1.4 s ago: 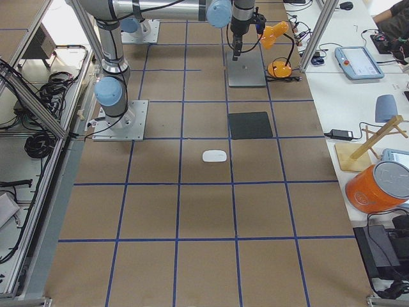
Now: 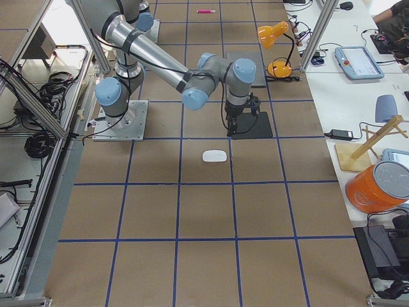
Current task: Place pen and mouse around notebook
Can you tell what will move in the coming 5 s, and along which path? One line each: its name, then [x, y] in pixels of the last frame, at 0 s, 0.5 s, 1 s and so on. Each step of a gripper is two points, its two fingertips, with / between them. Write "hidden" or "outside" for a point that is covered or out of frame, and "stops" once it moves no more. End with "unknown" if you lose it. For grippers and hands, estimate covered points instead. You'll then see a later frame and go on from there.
white computer mouse: [215, 156] [215, 156] [215, 156] [215, 156] [215, 156] [227, 146] [244, 132] [250, 126] [255, 122] stops
pink pen: [206, 12] [206, 12] [206, 12] [206, 12] [206, 12] [209, 18] [213, 26] hidden hidden hidden hidden
right gripper: [229, 136]/[229, 129] [221, 150]/[221, 142] [215, 160]/[215, 153] [215, 162]/[215, 154] [215, 162]/[215, 154] [227, 151]/[227, 144] [245, 137]/[244, 129] [252, 131]/[251, 124] [255, 121]/[254, 114] [249, 101]/[248, 94] [243, 81]/[242, 74]
left gripper: outside outside [203, 13]/[203, 9] [204, 13]/[204, 10] [204, 13]/[204, 10] [207, 19]/[207, 17] [212, 28]/[210, 26] [208, 46]/[205, 45] [206, 59]/[201, 58] [210, 57]/[200, 55] [214, 55]/[200, 52]

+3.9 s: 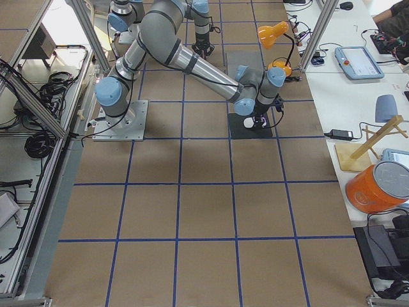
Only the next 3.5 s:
right gripper: [257, 127]/[256, 120] [251, 107]/[250, 100] [244, 87]/[244, 80] [239, 69]/[239, 62] [236, 66]/[236, 60] [234, 64]/[234, 58] stops
left gripper: [204, 59]/[201, 59] [209, 57]/[200, 56] [213, 55]/[200, 53] [216, 54]/[200, 50] outside outside outside outside

